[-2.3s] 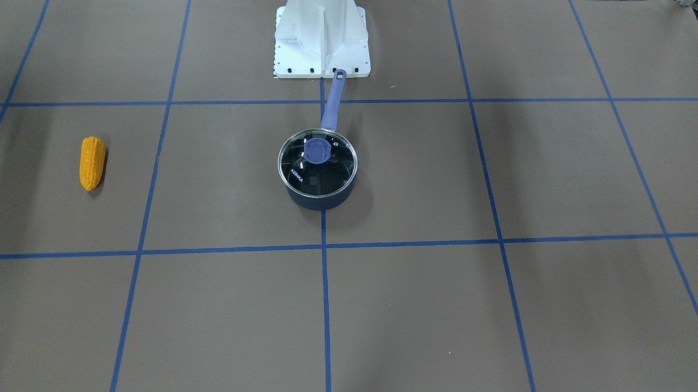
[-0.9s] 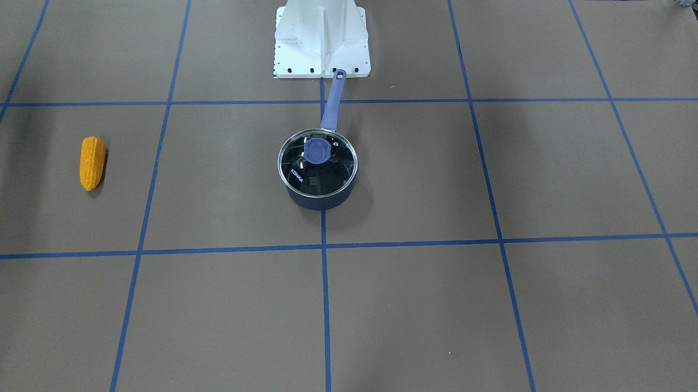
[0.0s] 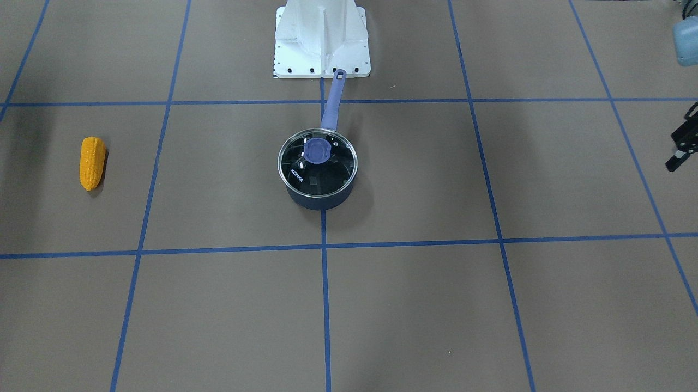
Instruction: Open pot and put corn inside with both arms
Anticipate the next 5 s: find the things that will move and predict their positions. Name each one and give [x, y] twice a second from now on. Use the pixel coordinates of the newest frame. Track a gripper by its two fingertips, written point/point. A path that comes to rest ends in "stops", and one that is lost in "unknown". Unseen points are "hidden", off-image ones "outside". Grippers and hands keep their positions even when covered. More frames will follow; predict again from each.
robot's left gripper: outside/[675, 170] [562, 187]/[520, 178] [440, 169]/[398, 163] [384, 145]/[344, 138] [353, 131]/[313, 136] [344, 138]/[306, 149] [344, 149]/[306, 157] [346, 153]/[306, 156] [340, 148]/[301, 150] [335, 148]/[301, 150] [332, 150]/[302, 150]

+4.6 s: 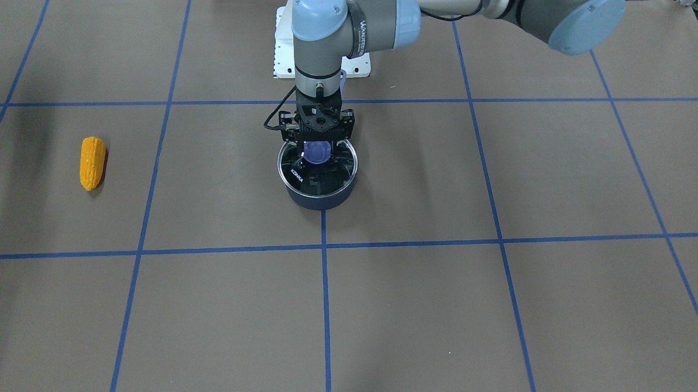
glass lid with blue knob: [317, 162] [315, 160] [313, 157] [329, 156] [388, 158] [447, 159] [487, 162] [514, 165] [540, 169] stops
robot's left gripper: [334, 149]/[301, 150] [331, 150]/[303, 151] [328, 149]/[302, 149] [329, 138]/[302, 137] [387, 131]/[359, 128] [475, 145]/[446, 140] [544, 168]/[517, 161] [564, 163]/[540, 156] [569, 163]/[546, 155] [565, 166]/[543, 158] [563, 168]/[537, 159]

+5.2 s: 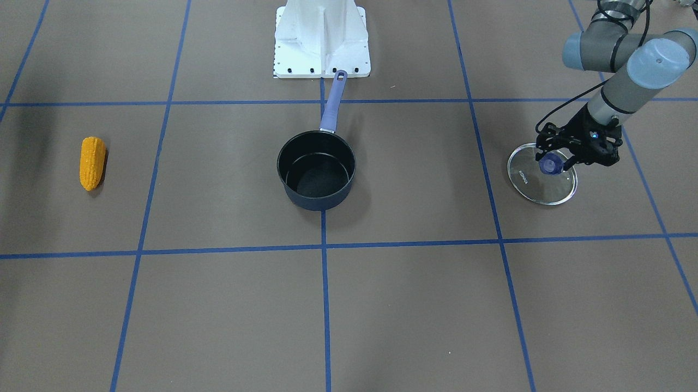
yellow corn cob: [93, 163] [93, 163] [93, 163] [93, 163] [93, 163] [93, 163] [93, 163] [93, 163] [102, 172] [157, 168] [240, 152]
robot's left gripper: [564, 169]/[535, 158] [601, 180]/[562, 169] outside/[695, 170] outside outside outside outside outside outside outside outside
robot's right gripper: outside outside outside [41, 180]/outside [91, 164]/[52, 168] [109, 158]/[71, 162] [116, 155]/[87, 159] [114, 155]/[96, 158] [123, 166]/[108, 169] [215, 181]/[199, 186] [287, 147]/[269, 151]

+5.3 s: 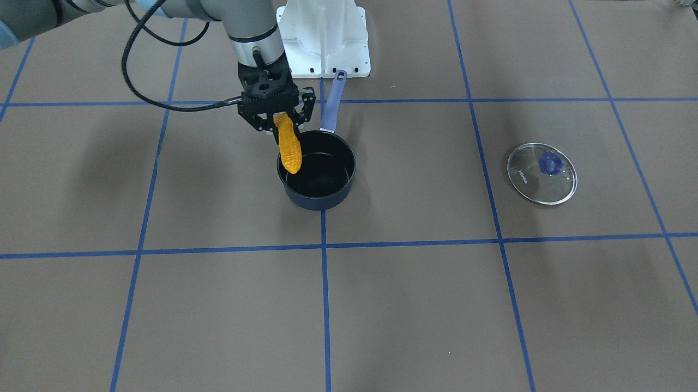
yellow corn cob: [288, 143] [310, 156] [318, 170] [320, 175] [317, 176] [309, 178] [303, 179] stops
robot's right gripper: [315, 132]/[298, 135] [327, 146]/[310, 148] [327, 171]/[312, 172] [329, 171]/[314, 172] [325, 166]/[310, 167] [325, 166]/[302, 167] [310, 165]/[269, 166] [193, 197]/[142, 204] [31, 196]/outside outside outside

